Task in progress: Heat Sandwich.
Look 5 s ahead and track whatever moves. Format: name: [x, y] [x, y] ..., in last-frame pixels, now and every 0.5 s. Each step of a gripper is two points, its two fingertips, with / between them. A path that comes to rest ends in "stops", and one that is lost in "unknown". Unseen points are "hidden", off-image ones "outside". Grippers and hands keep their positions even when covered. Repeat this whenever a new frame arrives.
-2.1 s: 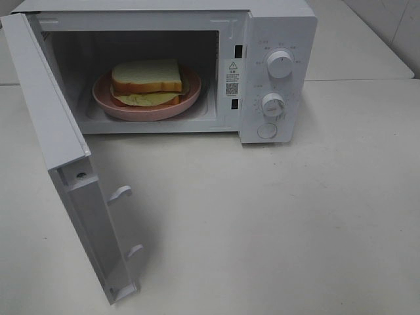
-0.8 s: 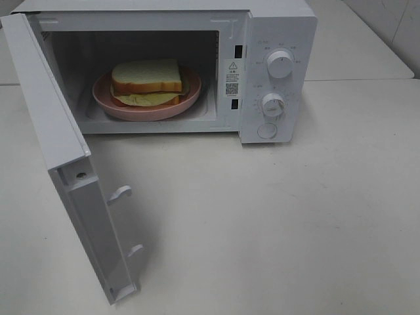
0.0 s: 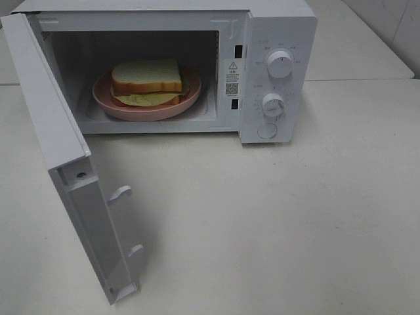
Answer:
microwave door: [64, 148] [64, 148] [64, 148] [64, 148] [64, 148] [64, 148] [64, 148] [92, 128] [135, 93] [135, 85] [135, 83]
left gripper: outside outside outside outside outside outside outside [31, 85]/[34, 89] [102, 68]/[106, 73] [157, 57]/[160, 62] [197, 50]/[200, 54]

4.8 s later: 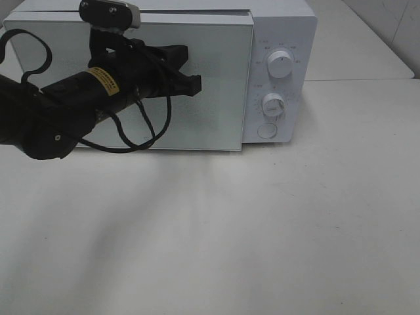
left gripper: [184, 50]/[187, 54] [216, 49]/[219, 53] [232, 49]/[235, 53] [233, 50]/[236, 54] [208, 56]/[212, 60] [182, 88]/[185, 92] [159, 138]/[162, 142] [103, 185]/[104, 190] [51, 215]/[51, 221] outside outside

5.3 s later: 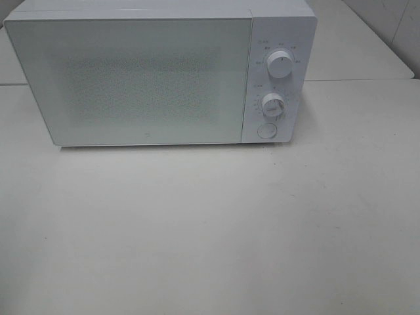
right gripper: outside outside outside outside outside outside outside outside outside [413, 75]/[415, 68] [383, 85]/[386, 79]

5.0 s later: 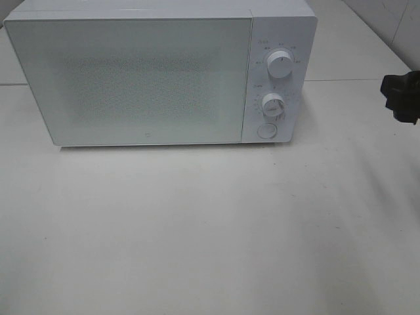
right gripper: [383, 85]/[386, 79] [338, 113]/[342, 109] [306, 120]/[311, 117] [285, 115]/[294, 113] [267, 109]/[289, 109] [252, 104]/[289, 104] [253, 104]/[285, 104] [262, 104]/[282, 104] [262, 103]/[282, 105] [263, 99]/[281, 109] [269, 95]/[276, 114]

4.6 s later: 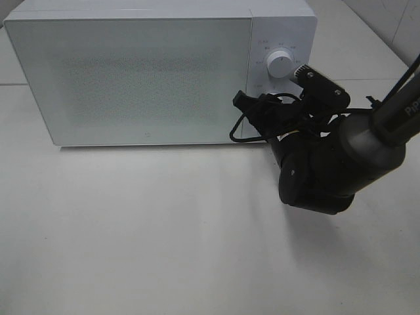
right gripper: [264, 98]/[281, 110] [270, 94]/[275, 115] [274, 93]/[271, 115] [274, 93]/[270, 115] [274, 93]/[270, 116] [269, 86]/[259, 135] [257, 75]/[252, 130] [239, 131]/[240, 145] [237, 185]/[243, 166] [304, 229]/[310, 216] [371, 273]/[376, 265]

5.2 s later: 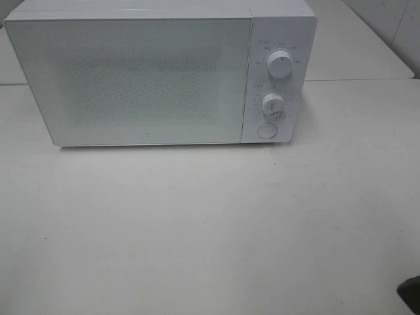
right gripper: [398, 291]/[403, 285] outside outside outside outside outside outside outside [385, 78]/[389, 68] [358, 91]/[362, 82] [338, 104]/[341, 96]

